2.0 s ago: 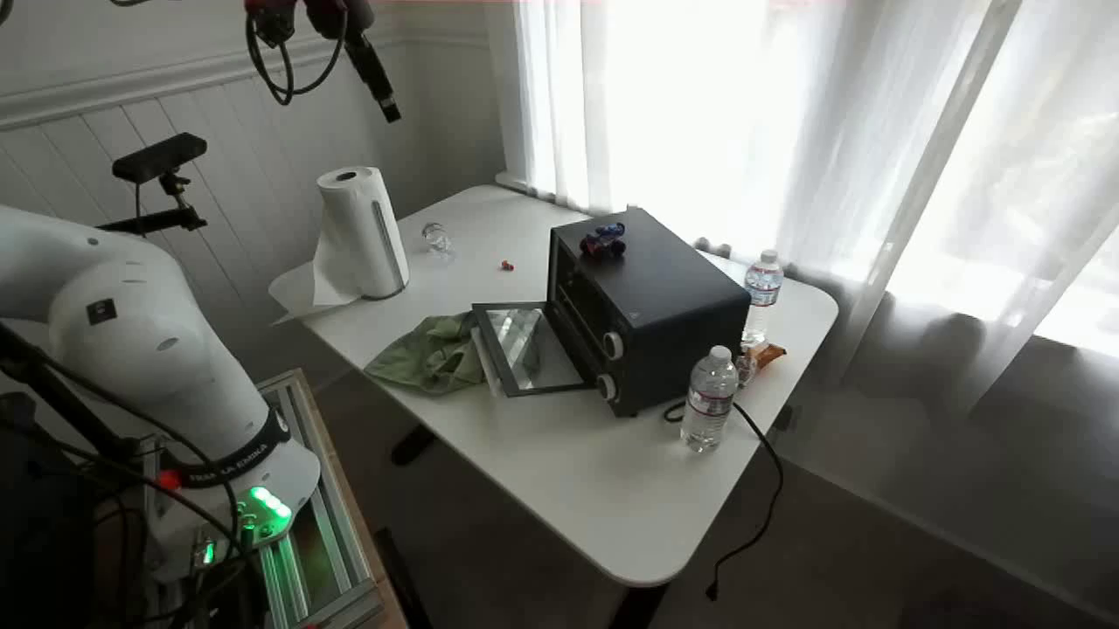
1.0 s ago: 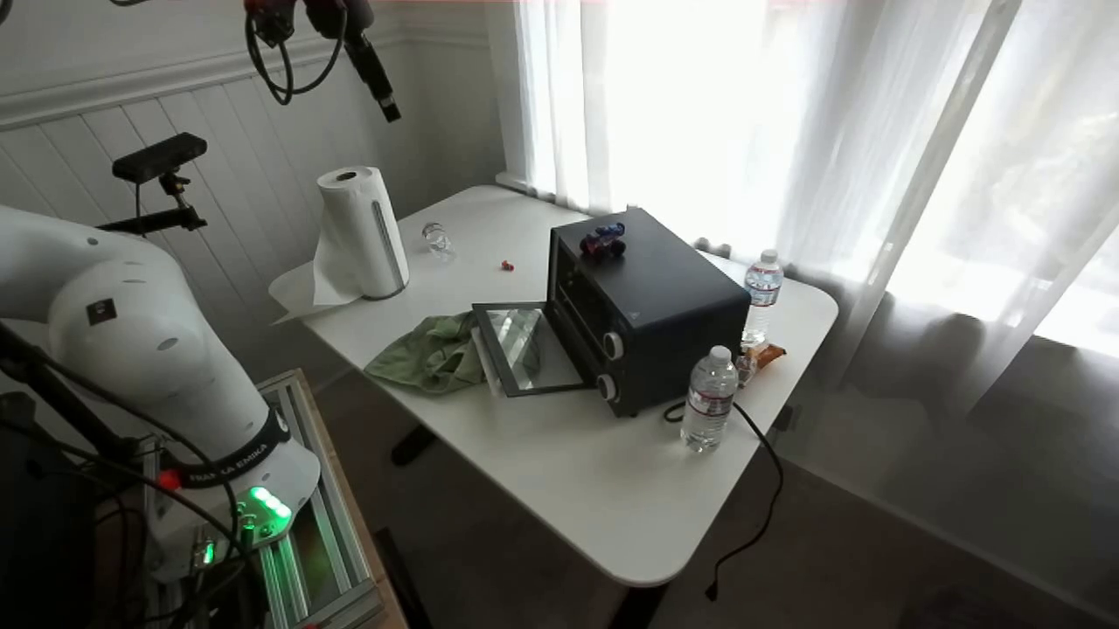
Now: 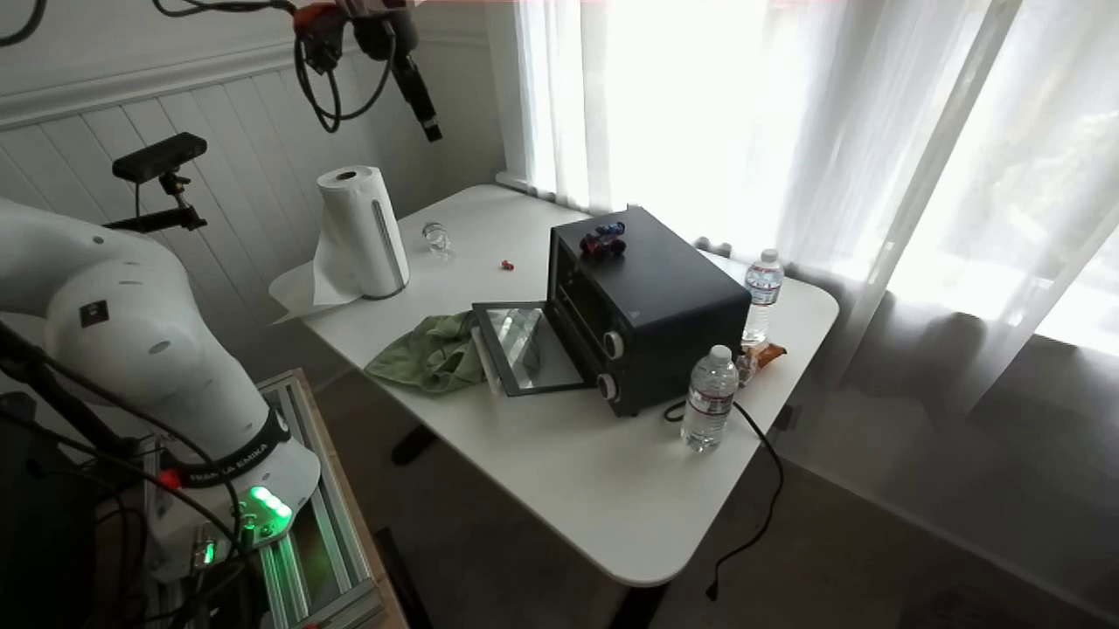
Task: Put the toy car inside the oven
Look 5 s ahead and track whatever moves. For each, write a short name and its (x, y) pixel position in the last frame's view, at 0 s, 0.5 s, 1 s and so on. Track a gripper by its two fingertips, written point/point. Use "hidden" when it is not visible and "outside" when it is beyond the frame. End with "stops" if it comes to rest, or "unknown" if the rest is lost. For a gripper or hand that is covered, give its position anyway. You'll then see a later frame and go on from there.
blue and red toy car: (603, 241) (603, 241) (603, 241) (603, 241) (603, 241) (603, 241) (603, 241) (603, 241) (603, 241) (598, 241) (558, 253)
gripper: (437, 140)/(425, 115) (501, 198)/(487, 172) (556, 221)/(534, 200) (583, 227)/(558, 209) (597, 236)/(572, 217) (599, 243)/(580, 227) (602, 242)/(586, 229) (605, 241)/(593, 230) (607, 242)/(597, 233) (607, 241)/(600, 234) (560, 250)/(556, 243)

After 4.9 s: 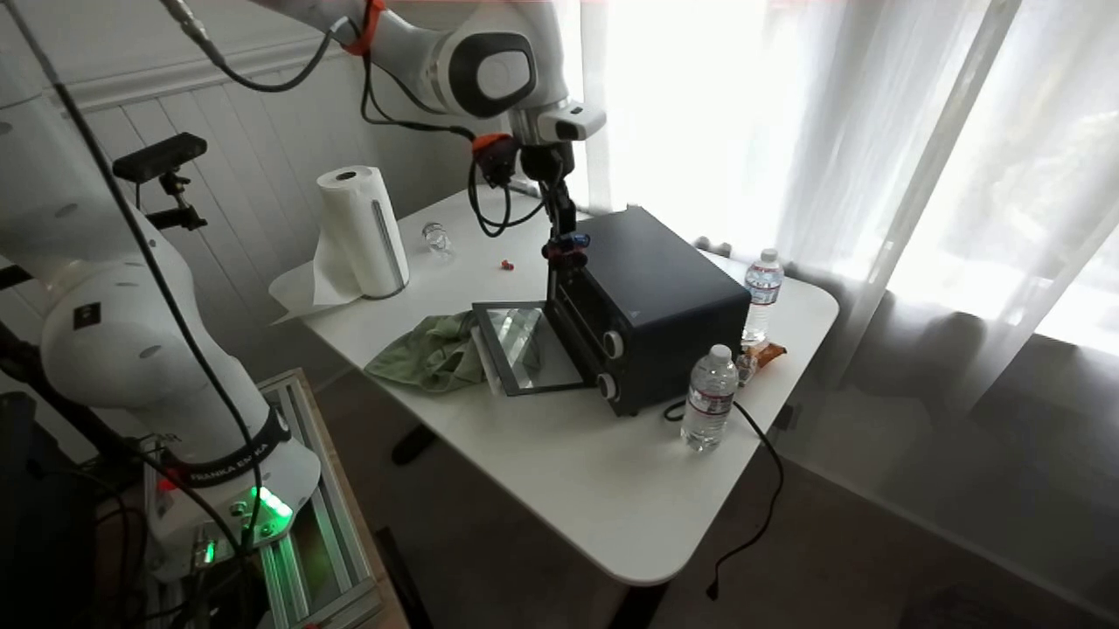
blue and red toy car: (566, 250) (505, 276) (490, 292) (500, 302) (529, 303) (558, 297) (571, 293) (576, 291) (582, 289) stops
gripper: (568, 250)/(564, 243) (499, 270)/(500, 263) (477, 300)/(481, 292) (498, 300)/(503, 291) (526, 301)/(531, 293) (559, 297)/(562, 288) (569, 298)/(569, 290) (578, 300)/(576, 291) (583, 299)/(580, 291) stops

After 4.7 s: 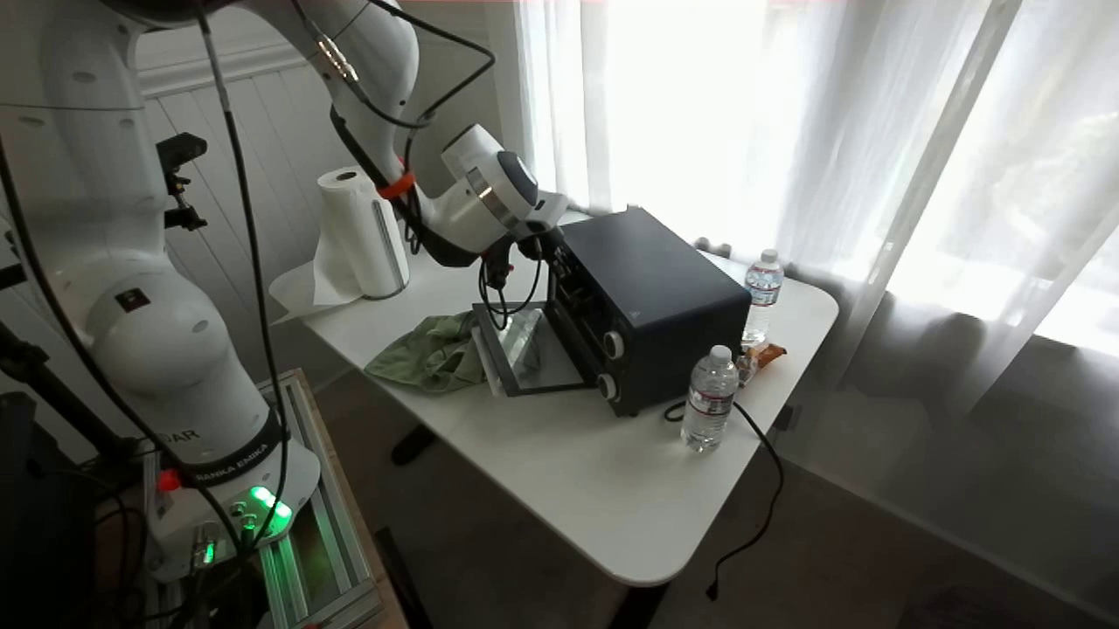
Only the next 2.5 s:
gripper: (585, 295)/(582, 287) (586, 298)/(578, 279) (585, 299)/(575, 276) (578, 300)/(567, 277) (556, 316)/(543, 291) (529, 350)/(520, 318)

